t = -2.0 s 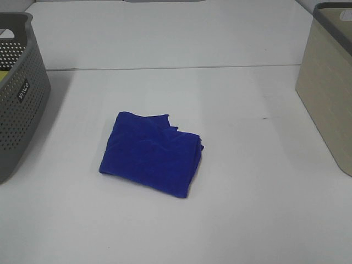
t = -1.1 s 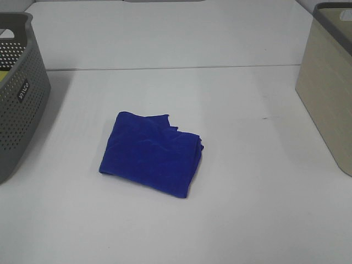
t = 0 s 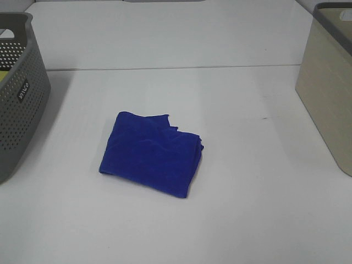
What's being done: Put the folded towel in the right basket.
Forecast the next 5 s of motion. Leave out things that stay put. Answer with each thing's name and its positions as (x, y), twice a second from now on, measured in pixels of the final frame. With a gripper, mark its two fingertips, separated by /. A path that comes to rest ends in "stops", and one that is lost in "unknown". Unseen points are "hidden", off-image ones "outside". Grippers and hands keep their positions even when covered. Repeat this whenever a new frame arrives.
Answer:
black robot gripper: outside outside outside outside outside outside outside (253, 35)/(285, 58) (210, 100)/(245, 113) (205, 127)/(239, 140) (201, 138)/(235, 152)

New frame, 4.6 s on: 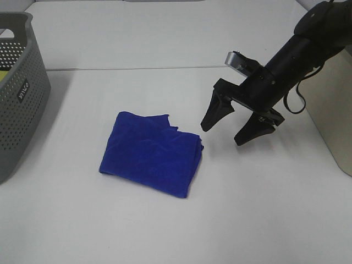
folded blue towel: (151, 154) (151, 154) (151, 154) (151, 154) (150, 154) (134, 156) (112, 155) (109, 148) (121, 133) (207, 84) (320, 22)
black robot gripper: (204, 131)/(238, 145) (200, 140)/(235, 153) (186, 149)/(222, 159) (170, 158)/(208, 165) (158, 156)/(197, 166) (134, 161)/(172, 172) (119, 172)/(144, 178) (132, 166)/(136, 166) (138, 133)/(142, 134) outside outside

